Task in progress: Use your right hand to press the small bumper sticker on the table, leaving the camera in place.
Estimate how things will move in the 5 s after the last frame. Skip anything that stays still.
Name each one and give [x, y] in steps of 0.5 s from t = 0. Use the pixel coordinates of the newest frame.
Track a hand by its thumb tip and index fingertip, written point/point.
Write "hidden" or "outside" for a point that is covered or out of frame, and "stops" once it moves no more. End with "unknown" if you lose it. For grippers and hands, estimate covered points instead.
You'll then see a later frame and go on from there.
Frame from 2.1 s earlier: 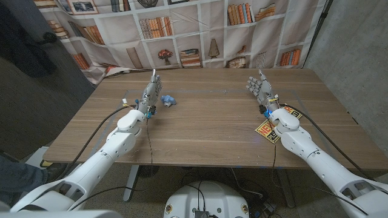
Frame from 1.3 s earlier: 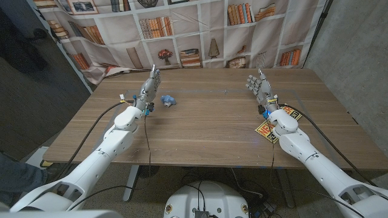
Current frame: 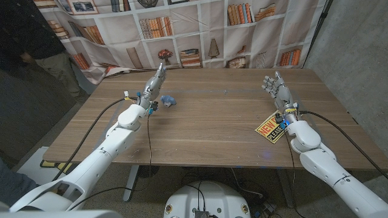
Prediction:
left robot hand: [162, 63]/[165, 67] [165, 62]/[168, 67] [166, 61]/[169, 66] [168, 60]/[171, 65] stops
right robot hand: [276, 71]/[266, 78] [285, 76]/[274, 81] [288, 79]/[279, 84] [291, 83]/[285, 87] [292, 86]/[289, 91] [288, 90]/[290, 95] [282, 94]/[288, 96] [279, 96]/[287, 97] [277, 99]/[287, 100] [276, 103]/[288, 104] [276, 107]/[290, 107]

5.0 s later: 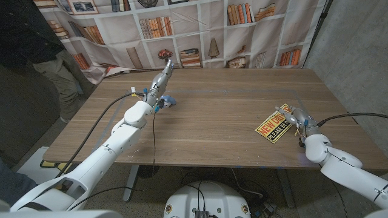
right robot hand: [276, 107]/[290, 107] [274, 109]/[288, 108] [273, 111]/[286, 110] [273, 111]/[286, 110] [274, 110]/[287, 110] [273, 112]/[286, 111] [273, 110]/[286, 109] [271, 109]/[284, 107] [270, 108]/[283, 105] [267, 113]/[278, 110] [263, 119]/[273, 115]

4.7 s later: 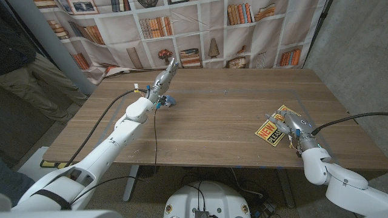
right robot hand: [266, 114]/[276, 111] [261, 122]/[271, 118] [263, 126]/[274, 120] [262, 127]/[274, 121] [262, 127]/[273, 122] [261, 127]/[273, 122] [261, 127]/[273, 122] [262, 123]/[275, 118] [264, 120]/[277, 115] [265, 114]/[278, 110] [267, 107]/[280, 104]

